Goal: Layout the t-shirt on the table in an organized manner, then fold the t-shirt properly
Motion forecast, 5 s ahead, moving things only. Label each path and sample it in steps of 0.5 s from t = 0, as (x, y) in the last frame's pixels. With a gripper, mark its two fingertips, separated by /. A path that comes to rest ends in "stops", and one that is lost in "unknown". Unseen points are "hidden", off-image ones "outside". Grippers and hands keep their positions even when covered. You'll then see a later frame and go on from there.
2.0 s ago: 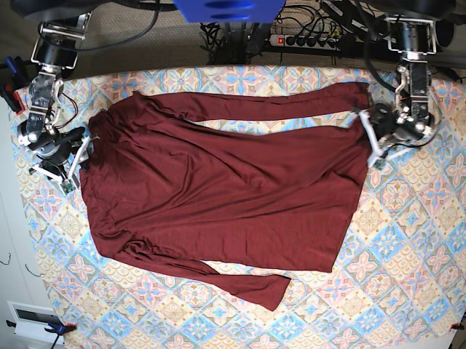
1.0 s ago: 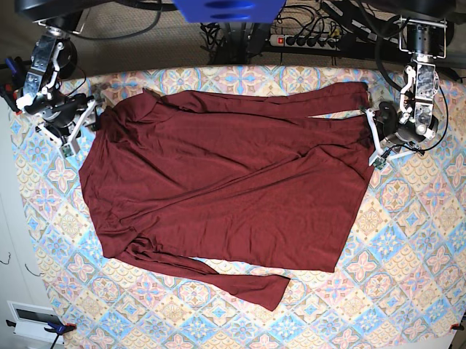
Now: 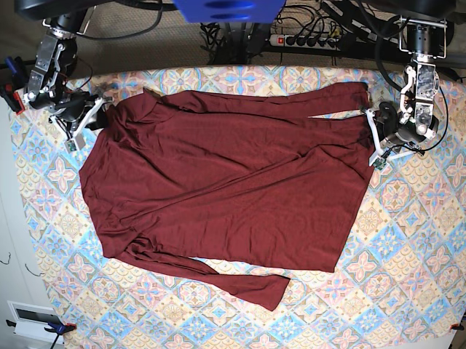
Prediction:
robot's left gripper: (380, 132)/(379, 131) (380, 132)/(379, 131) (379, 132)/(379, 131) (379, 132)/(378, 131) (379, 132)/(378, 131) (379, 132)/(378, 131) (374, 130)/(373, 129) (379, 125)/(377, 124) (398, 124)/(381, 114) (389, 86)/(371, 80) (376, 82)/(358, 79)
robot's right gripper: (106, 114)/(102, 115) (69, 110)/(68, 110) (69, 107)/(53, 109) (97, 118)/(81, 121) (114, 115)/(99, 117) (94, 119)/(93, 119) (70, 106)/(68, 106) stops

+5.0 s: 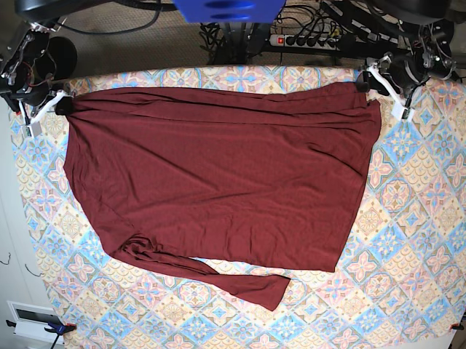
maroon long-sleeve shirt: (218, 179) (218, 179) (216, 176) (207, 172) (204, 173) (202, 174) (202, 174) (205, 180) stops
robot's left gripper: (376, 82)/(358, 79) (355, 77)/(354, 76) (382, 84)/(381, 84) (386, 88)/(385, 87) (372, 140)/(371, 139) (361, 140)/(360, 140) (342, 153)/(341, 153) (373, 205)/(372, 204) (375, 181)/(374, 181) (373, 143)/(372, 142) (362, 123)/(354, 118)
robot's right gripper: (71, 103)/(70, 103) (71, 103)/(70, 103) (71, 97)/(69, 97) (62, 84)/(61, 84) (63, 84)/(61, 84) (63, 84)/(61, 84) (63, 84)/(61, 84) (63, 89)/(61, 89) stops

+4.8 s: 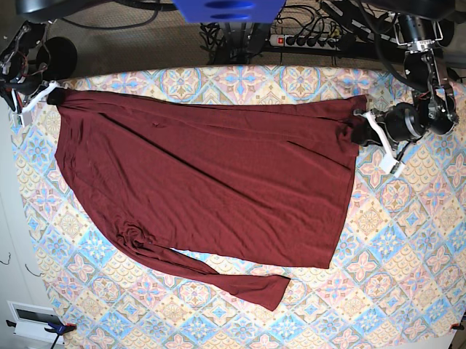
maroon long-sleeve shirt: (205, 182) (205, 182) (205, 182) (206, 182) (213, 177) (216, 176) (214, 188) (213, 199) stops
robot's left gripper: (356, 132)/(354, 131) (375, 111)/(362, 104) (362, 100)/(350, 98) (341, 99)/(340, 99) (385, 98)/(384, 98) (395, 113)/(395, 113) (387, 167)/(386, 167) (385, 191)/(384, 192) (360, 183)/(359, 183) (385, 178)/(372, 184) (369, 163)/(357, 169)
robot's right gripper: (63, 92)/(61, 92) (63, 92)/(61, 92) (63, 92)/(61, 92) (63, 95)/(61, 95) (64, 92)/(63, 92) (76, 92)/(75, 93) (73, 111)/(72, 112) (75, 118)/(74, 118) (71, 115)/(69, 114) (73, 121)/(58, 122) (76, 119)/(61, 119)

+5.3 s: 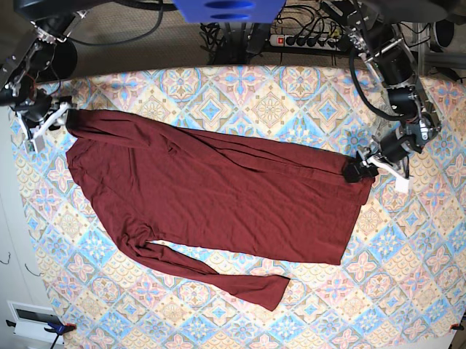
maroon long-sleeve shirt: (210, 198) (210, 197) (210, 196) (211, 196) (215, 194) (235, 180) (248, 171) (251, 167) stops
robot's left gripper: (355, 165)/(341, 170) (345, 165)/(343, 166) (350, 164)/(348, 164) (350, 164)/(348, 164) (356, 160)/(354, 160) (382, 133)/(381, 134) (387, 102)/(385, 102) (392, 106)/(390, 106) (397, 105)/(389, 106) (415, 103)/(400, 104) (447, 138)/(429, 141)
robot's right gripper: (78, 114)/(62, 114) (84, 94)/(68, 95) (96, 102)/(79, 102) (100, 117)/(86, 114) (97, 118)/(95, 117) (99, 97)/(97, 96) (94, 77)/(92, 77) (95, 78)/(92, 78) (104, 102)/(99, 103) (101, 113)/(96, 115) (99, 131)/(94, 132)

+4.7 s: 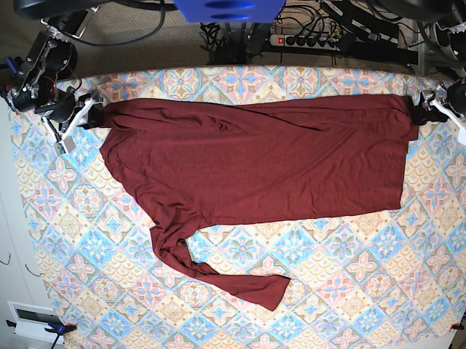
robot's left gripper: (431, 113)/(412, 113) (439, 164)/(418, 168) (404, 188)/(390, 193) (403, 194)/(390, 203) (390, 200)/(377, 208) (379, 200)/(377, 201) (380, 193)/(379, 194) (387, 192)/(386, 193) (385, 190)/(384, 191) (389, 202)/(388, 203) (392, 196)/(391, 197)
robot's right gripper: (101, 114)/(96, 116) (107, 165)/(101, 167) (123, 180)/(117, 181) (117, 174)/(111, 176) (117, 174)/(111, 175) (111, 185)/(101, 188) (141, 192)/(129, 201) (147, 196)/(135, 203) (143, 199)/(139, 200) (129, 195)/(129, 195) (116, 186)/(115, 186)

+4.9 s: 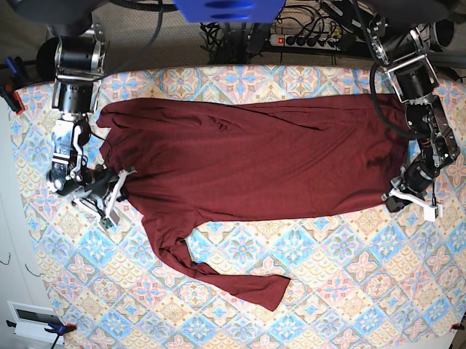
maroon long-sleeve shirt: (250, 165) (247, 156) (243, 147) (242, 143) (242, 143) (242, 143) (242, 143) (242, 143) (242, 143) (244, 143) (248, 141)
robot's left gripper: (388, 201)/(387, 201) (405, 180)/(404, 181) (415, 159)/(413, 159) (413, 140)/(411, 141) (410, 137)/(394, 141) (428, 148)/(417, 157) (422, 145)/(412, 154) stops
robot's right gripper: (121, 186)/(121, 187) (99, 178)/(98, 178) (101, 153)/(101, 154) (105, 137)/(105, 137) (107, 132)/(92, 141) (139, 189)/(125, 197) (166, 210)/(153, 217) (185, 211)/(172, 216) (201, 203)/(191, 208) (206, 194)/(206, 194) (222, 165)/(222, 166)

